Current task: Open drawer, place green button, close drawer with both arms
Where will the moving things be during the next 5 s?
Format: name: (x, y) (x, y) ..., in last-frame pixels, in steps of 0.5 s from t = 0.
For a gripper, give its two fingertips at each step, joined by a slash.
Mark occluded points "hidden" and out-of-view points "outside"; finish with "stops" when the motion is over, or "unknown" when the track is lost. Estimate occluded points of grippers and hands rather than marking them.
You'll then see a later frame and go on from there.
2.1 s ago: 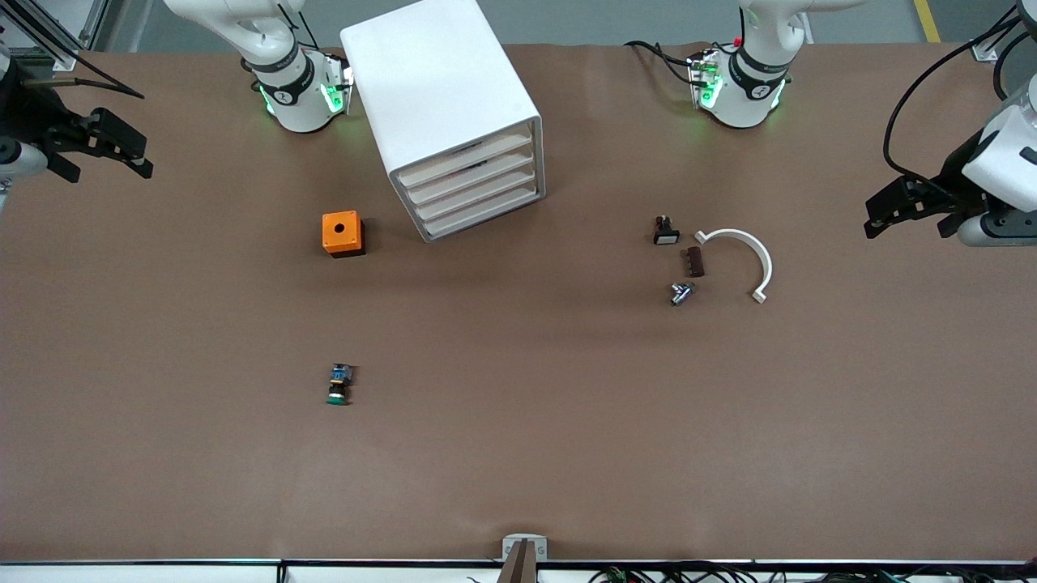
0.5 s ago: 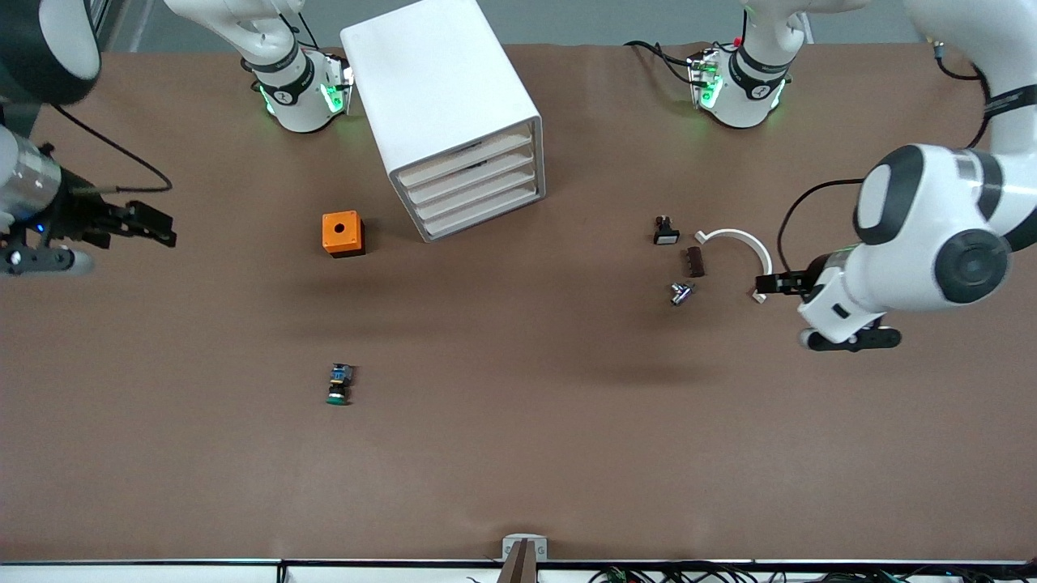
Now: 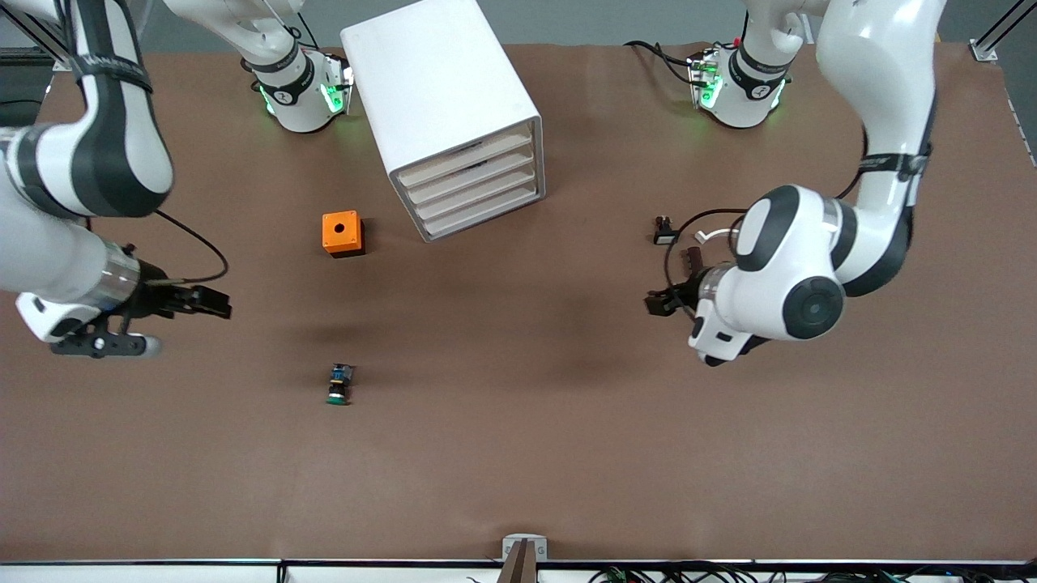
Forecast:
green push button: (339, 384) (339, 384) (339, 384) (339, 384) (336, 380) (334, 376) (332, 356) (330, 333) (347, 310) (402, 285) (448, 264)
white drawer: (460, 165) (460, 165) (460, 165) (460, 165) (460, 165) (460, 165) (460, 165) (460, 165) (462, 169) (471, 188) (480, 210)
robot's left gripper: (653, 295)/(696, 274) (577, 298)/(604, 259) (535, 286)/(544, 244) (512, 251)/(514, 216) (508, 229)/(507, 206) (500, 209)/(499, 191) (498, 182)/(496, 172) (499, 176)/(498, 172) (501, 182)/(501, 179) (516, 213)/(515, 211) (526, 238)/(526, 234)
robot's right gripper: (173, 312)/(226, 312) (288, 354)/(333, 354) (304, 372)/(347, 372) (311, 375)/(354, 375) (320, 379)/(355, 379) (329, 371)/(344, 372) (298, 344)/(315, 348) (301, 315)/(316, 324) (364, 297)/(374, 311) (412, 275)/(421, 290) (458, 253)/(466, 268)

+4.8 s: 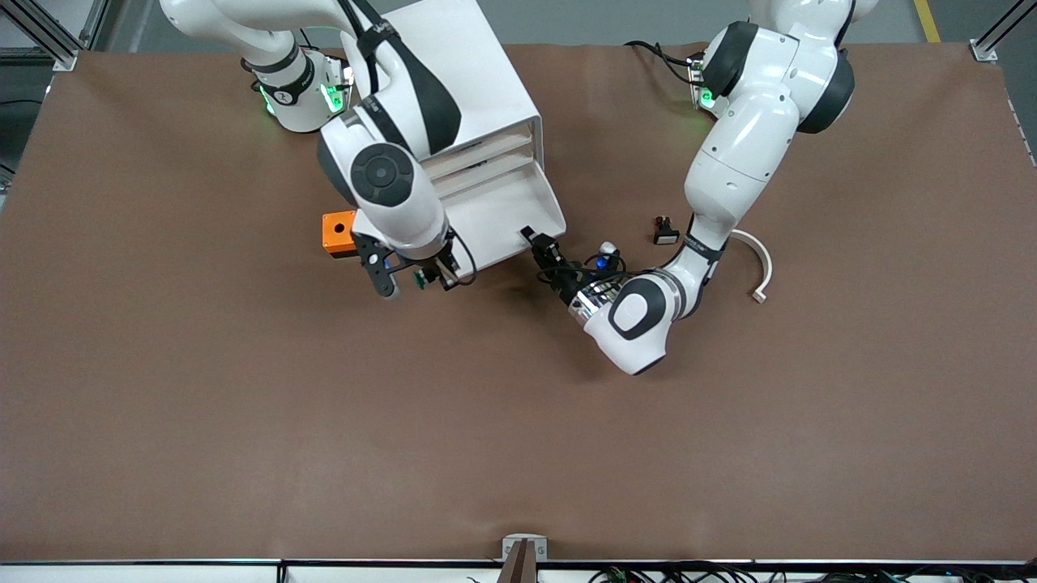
green push button: (431, 270) (467, 257) (488, 251) (497, 247) (502, 245) (502, 245) (502, 245) (502, 245) hidden hidden hidden
robot's left gripper: (523, 230)/(522, 227) (526, 246)/(525, 235) (530, 277)/(533, 247) (537, 294)/(546, 259) (547, 313)/(569, 274) (546, 341)/(574, 308) (536, 365)/(568, 338) (522, 346)/(557, 324) (499, 307)/(538, 289) (489, 278)/(528, 263) (473, 255)/(513, 243)
robot's right gripper: (439, 261)/(447, 276) (474, 249)/(480, 264) (491, 241)/(497, 255) (499, 237)/(506, 251) (505, 236)/(510, 250) (504, 224)/(518, 256) (424, 250)/(456, 286) (302, 284)/(351, 305) (194, 285)/(250, 290) (134, 266)/(194, 264) (103, 251)/(166, 249)

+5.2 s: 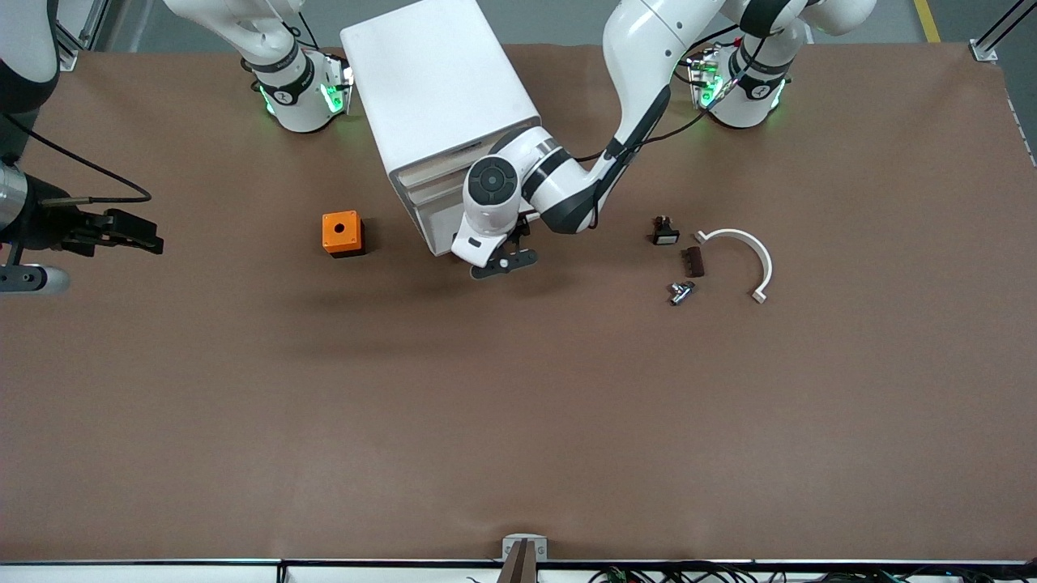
robot's left gripper: (470, 249)/(509, 238) (453, 226)/(492, 215) (443, 212)/(482, 201) (443, 212)/(482, 200) (457, 247)/(496, 230) (522, 316)/(558, 291) (576, 354)/(608, 323) (635, 357)/(673, 328) (751, 324)/(800, 305) (814, 295)/(868, 286) (839, 271)/(895, 265)
robot's right gripper: (96, 249)/(159, 247) (100, 246)/(163, 248) (78, 220)/(144, 221) (55, 185)/(124, 181) (65, 189)/(133, 185) (67, 188)/(134, 183) (61, 191)/(130, 187) stops

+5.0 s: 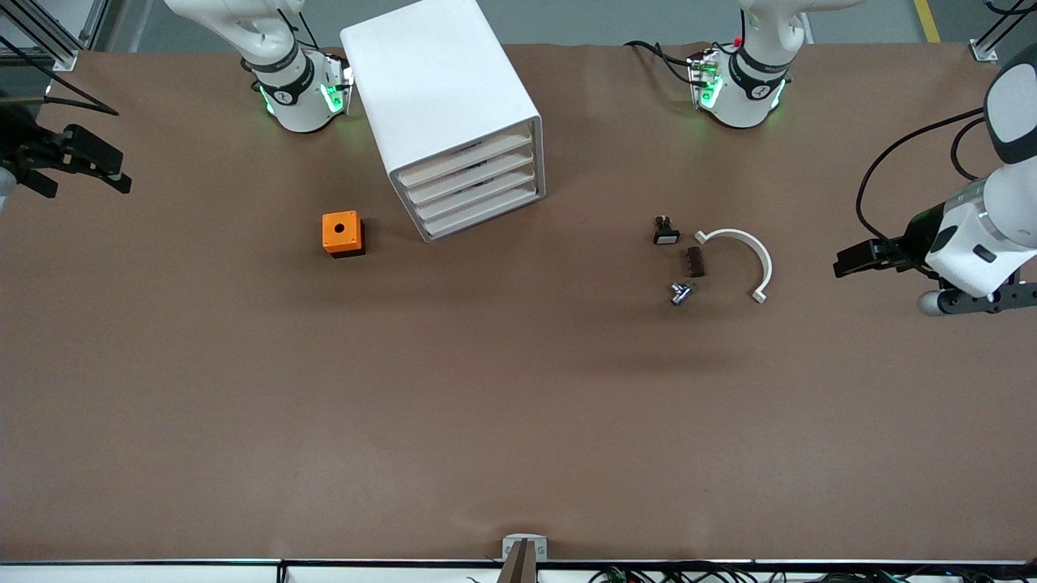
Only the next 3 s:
robot's left gripper: (837, 272)/(893, 266) (842, 260)/(897, 255) (844, 256)/(899, 251) (854, 262)/(910, 256) (882, 247)/(943, 242) (885, 233)/(947, 229) (885, 233)/(947, 229)

